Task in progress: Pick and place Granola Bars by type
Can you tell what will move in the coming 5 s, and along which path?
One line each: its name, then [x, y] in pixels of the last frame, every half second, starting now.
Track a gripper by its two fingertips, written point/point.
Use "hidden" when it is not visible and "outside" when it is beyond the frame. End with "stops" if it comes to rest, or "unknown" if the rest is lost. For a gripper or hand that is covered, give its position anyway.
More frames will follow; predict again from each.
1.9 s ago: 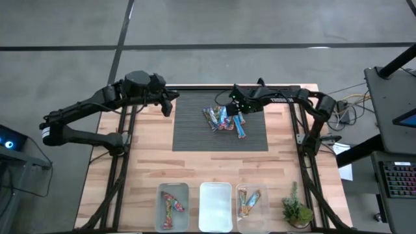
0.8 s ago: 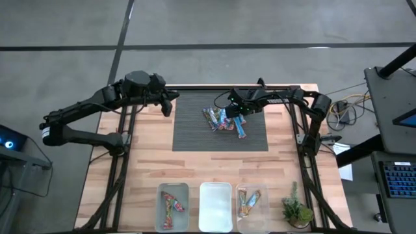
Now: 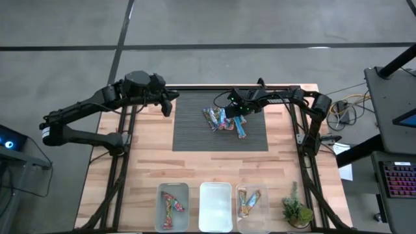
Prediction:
light blue granola bar: [240, 113] [240, 112] [242, 106] [248, 105] [249, 114] [251, 142] [253, 170] [258, 195] [255, 204] [253, 211] [252, 214]
robot's right gripper: [236, 113]/[238, 113] [237, 114]/[238, 113] [239, 106]/[240, 105] [244, 105]/[246, 105] [245, 115]/[246, 114] [244, 145]/[246, 144] [251, 172]/[252, 172] [256, 195]/[258, 194] [251, 204]/[253, 204] [251, 209]/[254, 209] [253, 208]/[258, 207]

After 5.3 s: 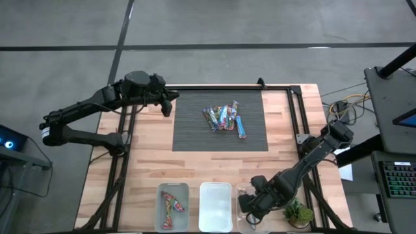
robot's left gripper: [179, 95]/[179, 95] [179, 95]/[179, 95] [179, 95]/[179, 95] [179, 95]/[179, 95] [179, 95]/[179, 95] [183, 96]/[183, 96] [190, 93]/[193, 97] [196, 85]/[198, 92] [199, 85]/[202, 91] [201, 84]/[204, 90] [202, 89]/[205, 95]
robot's right gripper: [252, 208]/[260, 207] [253, 207]/[258, 206] [250, 198]/[250, 198] [252, 160]/[252, 160] [253, 127]/[253, 127] [254, 121]/[254, 121] stops

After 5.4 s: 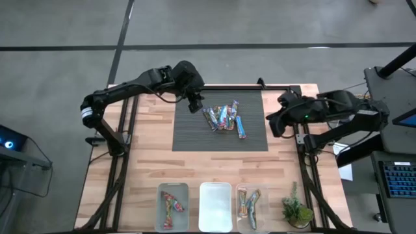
robot's left gripper: [201, 92]/[204, 98] [206, 88]/[209, 97] [213, 92]/[212, 102] [214, 95]/[210, 104] [217, 101]/[210, 109] [221, 108]/[215, 115] [219, 114]/[213, 121] [217, 115]/[211, 123] stops
robot's right gripper: [267, 118]/[267, 118] [277, 108]/[277, 108] [283, 105]/[283, 105] [280, 109]/[280, 109] stops

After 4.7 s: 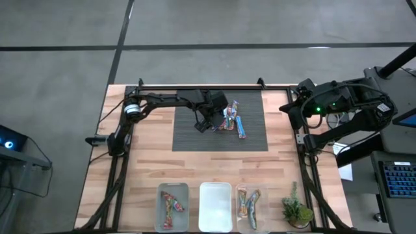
robot's left gripper: [219, 118]/[213, 126] [218, 118]/[213, 126] [219, 118]/[213, 125] [216, 120]/[210, 127] [218, 119]/[213, 126] [216, 120]/[213, 125] [217, 120]/[213, 124] [215, 121]/[213, 124] [215, 122]/[214, 124] [217, 119]/[215, 121] [220, 112]/[219, 114]

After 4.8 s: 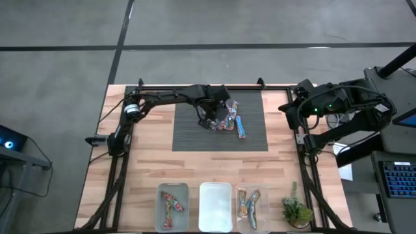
robot's left gripper: [219, 115]/[218, 117] [220, 111]/[219, 113] [224, 121]/[222, 124] [228, 138]/[227, 140] [226, 164]/[224, 167] [222, 184]/[220, 187] [214, 205]/[212, 208] [215, 214]/[213, 216] [215, 212]/[213, 214] [218, 209]/[214, 212] [218, 208]/[214, 211]

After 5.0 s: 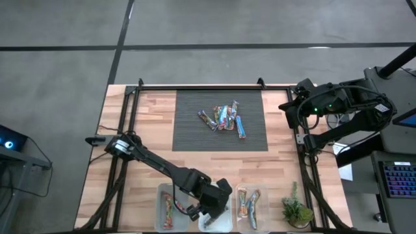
robot's left gripper: [218, 208]/[214, 211] [213, 205]/[211, 207] [212, 205]/[212, 205] [218, 193]/[218, 193] [216, 139]/[216, 139] [219, 100]/[219, 100] [216, 85]/[216, 85] [212, 78]/[212, 78] [198, 85]/[198, 85] [181, 86]/[181, 86] [165, 93]/[165, 93]
robot's right gripper: [279, 107]/[279, 107] [279, 107]/[279, 107] [279, 107]/[279, 107] [279, 107]/[279, 107] [279, 107]/[279, 107] [273, 107]/[273, 107] [268, 97]/[268, 97] [255, 98]/[255, 98] [243, 104]/[243, 104] [243, 103]/[243, 103] [241, 107]/[241, 107]

